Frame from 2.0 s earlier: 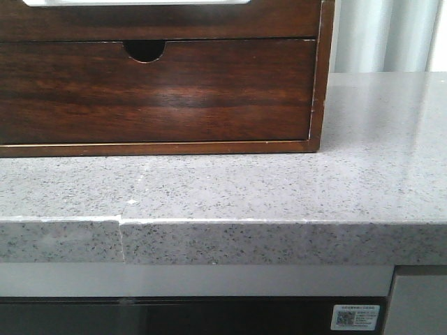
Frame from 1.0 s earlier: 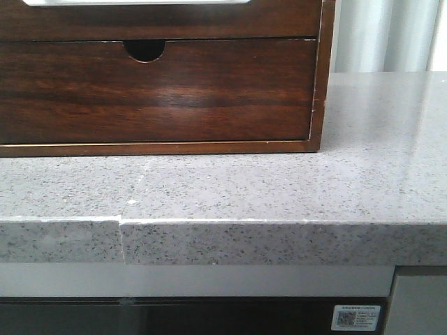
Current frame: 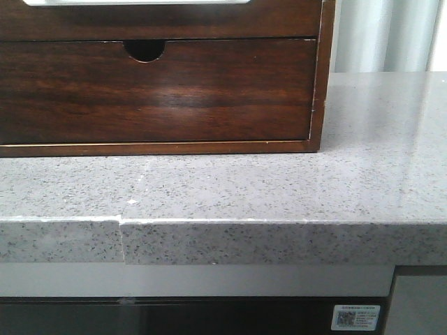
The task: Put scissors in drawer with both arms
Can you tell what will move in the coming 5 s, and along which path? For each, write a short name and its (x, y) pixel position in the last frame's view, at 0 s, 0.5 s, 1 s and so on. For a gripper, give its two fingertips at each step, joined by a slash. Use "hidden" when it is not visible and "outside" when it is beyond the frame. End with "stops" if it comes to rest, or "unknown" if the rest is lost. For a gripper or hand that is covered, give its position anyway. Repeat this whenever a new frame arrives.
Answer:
left gripper: outside outside outside outside outside outside outside outside outside (28, 27)/(22, 19) (60, 20)/(54, 11)

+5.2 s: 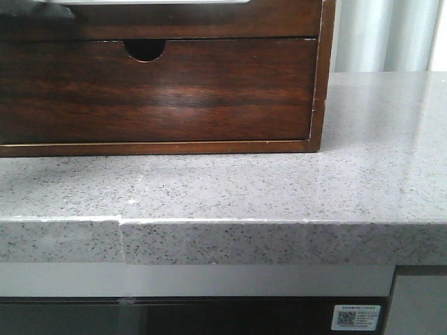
dark wooden drawer with white handle: (158, 19) (158, 19) (165, 21) (186, 36) stops
left gripper: (73, 17)/(67, 8) (75, 10)/(67, 1) (52, 10)/(46, 1) outside outside outside outside outside outside outside outside

